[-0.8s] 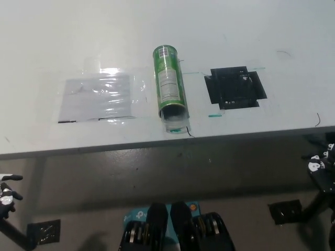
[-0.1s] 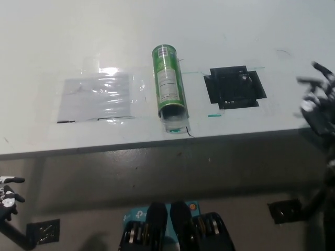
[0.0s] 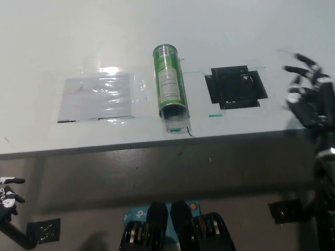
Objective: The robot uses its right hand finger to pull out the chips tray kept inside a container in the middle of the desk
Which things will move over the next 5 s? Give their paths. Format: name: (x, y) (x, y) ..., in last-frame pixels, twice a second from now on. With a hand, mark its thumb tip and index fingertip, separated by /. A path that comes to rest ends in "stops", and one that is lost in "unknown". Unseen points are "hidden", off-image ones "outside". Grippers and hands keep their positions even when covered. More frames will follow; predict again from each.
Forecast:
clear plastic chips tray: (171, 93) (171, 93) (171, 93) (171, 93) (171, 95) (172, 102) (173, 113) stops
right robot hand: (298, 76)/(295, 55) (221, 96)/(210, 76) (198, 102)/(184, 94) (191, 113)/(176, 107) (186, 124)/(171, 121) (191, 141)/(175, 136) (193, 160)/(178, 147) (192, 155)/(179, 130) (221, 131)/(212, 103) (287, 127)/(284, 96) (312, 151)/(304, 128)

